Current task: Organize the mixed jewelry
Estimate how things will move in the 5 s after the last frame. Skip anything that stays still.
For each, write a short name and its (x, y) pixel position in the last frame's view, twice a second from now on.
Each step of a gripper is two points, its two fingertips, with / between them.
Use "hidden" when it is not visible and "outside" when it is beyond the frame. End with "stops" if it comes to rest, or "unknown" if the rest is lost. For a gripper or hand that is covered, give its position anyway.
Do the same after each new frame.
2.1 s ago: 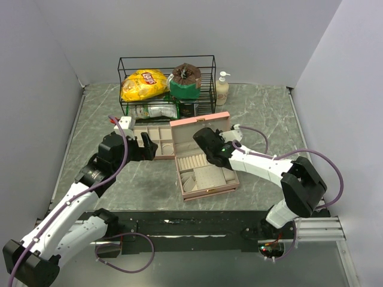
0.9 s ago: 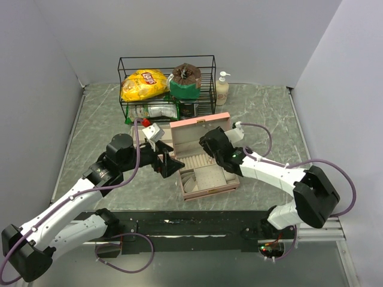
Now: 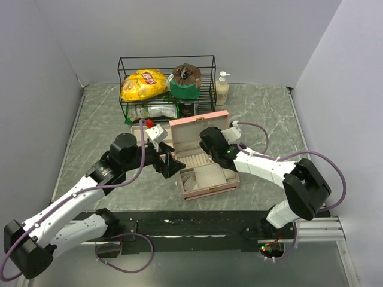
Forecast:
robot's left gripper: (174, 150)/(185, 165) (187, 151)/(196, 167) (192, 146)/(200, 164) (190, 145)/(199, 163) (191, 145)/(200, 163) (195, 146)/(202, 165) (195, 141)/(203, 160) (195, 137)/(203, 155) (196, 141)/(203, 160) (196, 143)/(203, 157) (196, 145)/(200, 154)
robot's right gripper: (204, 140)/(204, 140) (204, 140)/(204, 140) (203, 136)/(209, 142) (202, 137)/(205, 140) (203, 138)/(203, 138) (204, 140)/(204, 140) (205, 141)/(205, 141) (204, 141)/(204, 141) (204, 142)/(204, 142) (206, 137)/(209, 138) (218, 138)/(227, 142)

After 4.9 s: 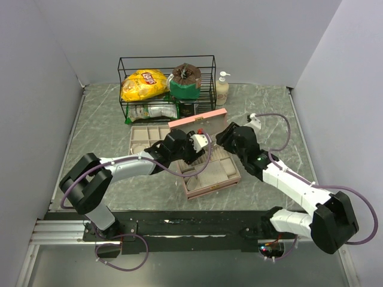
robot's right gripper: (217, 135)/(226, 140) (213, 143)/(221, 145) (212, 140)/(220, 142) (213, 141)/(215, 141) (212, 140)/(212, 140) (210, 135)/(210, 135) (207, 130)/(207, 130) (207, 127)/(207, 127) (207, 128)/(207, 128) (211, 134)/(211, 134) (210, 129)/(217, 131)

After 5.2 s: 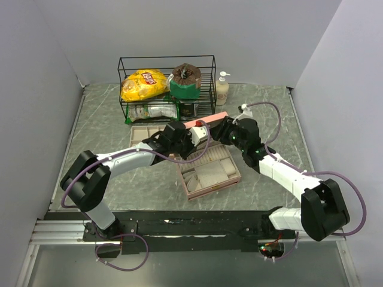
robot's right gripper: (210, 130)/(217, 132) (211, 136)/(217, 138) (214, 137)/(214, 138) (213, 139)/(214, 139) (209, 136)/(210, 136) (209, 135)/(215, 135) (212, 142)/(216, 142) (211, 142)/(215, 142) (212, 141)/(212, 141) (210, 136)/(210, 136) (210, 137)/(210, 137)

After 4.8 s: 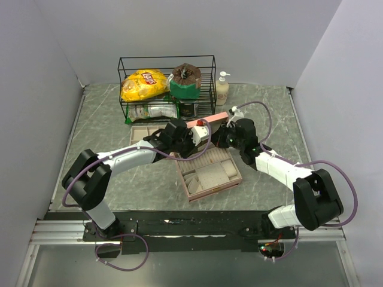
robot's left gripper: (198, 151)/(198, 152) (198, 150)/(198, 151) (198, 149)/(198, 150) (198, 151)/(199, 151) (198, 151)/(199, 151) (198, 151)/(199, 152) (199, 152)/(199, 152) (198, 152)/(198, 153) (198, 150)/(200, 155) (198, 148)/(202, 155) (201, 142)/(205, 151)
robot's right gripper: (209, 137)/(209, 137) (208, 135)/(210, 135) (211, 133)/(217, 134) (209, 134)/(215, 134) (213, 134)/(216, 134) (210, 135)/(212, 135) (207, 134)/(210, 134) (211, 135)/(215, 135) (218, 128)/(225, 129) (219, 132)/(227, 132) (220, 131)/(223, 131)

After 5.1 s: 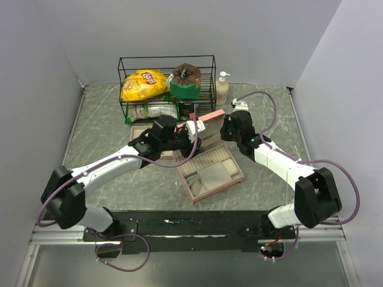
pink jewelry box: (206, 157) (208, 150) (222, 147) stops
divided jewelry tray with bracelet: (154, 142) (154, 142) (154, 142) (154, 142) (154, 142) (154, 142) (154, 142) (154, 142) (154, 142) (159, 143) (158, 151)
thin silver necklace: hidden (214, 127) (238, 127) (242, 127) stops
robot's left gripper: (201, 141)/(205, 150) (182, 127)/(193, 143) (151, 131)/(171, 133) (139, 146)/(156, 134) (143, 156)/(154, 139) (149, 161)/(158, 146) (151, 164)/(156, 151) (151, 164)/(155, 154) (153, 161)/(155, 155) (154, 160)/(155, 156) (144, 167)/(146, 164)
robot's right gripper: (222, 130)/(224, 130) (232, 131)/(234, 131) (254, 139)/(254, 139) (256, 140)/(258, 140) (254, 139)/(258, 140) (252, 138)/(258, 140) (252, 138)/(258, 140) (252, 138)/(257, 141) (252, 138)/(257, 141) (252, 139)/(257, 141) (246, 139)/(259, 145)

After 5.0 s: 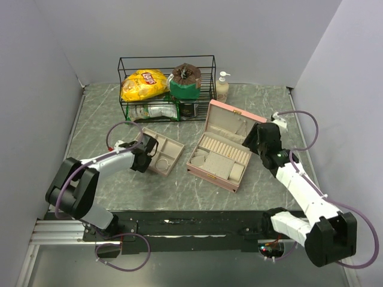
pink jewelry box: (224, 146) (224, 146) (227, 146) (235, 145) (239, 142) (233, 141) (229, 142) stops
divided jewelry tray with bracelet: (158, 151) (157, 159) (157, 165) (162, 170) (168, 175) (179, 174) (183, 177) (186, 179) stops
thin silver necklace: (242, 127) (242, 127) (245, 128) (253, 130) (258, 129) (253, 129) (250, 131) stops
robot's left gripper: (144, 167)/(146, 164) (139, 172)/(141, 170) (139, 178)/(142, 176) (143, 181)/(146, 179) (148, 184)/(151, 182) (160, 183)/(163, 181) (163, 187)/(166, 186) (166, 189)/(168, 187) stops
robot's right gripper: (246, 139)/(259, 145) (246, 156)/(255, 161) (249, 160)/(249, 160) (254, 162)/(254, 162) (258, 164)/(258, 164) (248, 164)/(248, 164) (244, 166)/(244, 166) stops

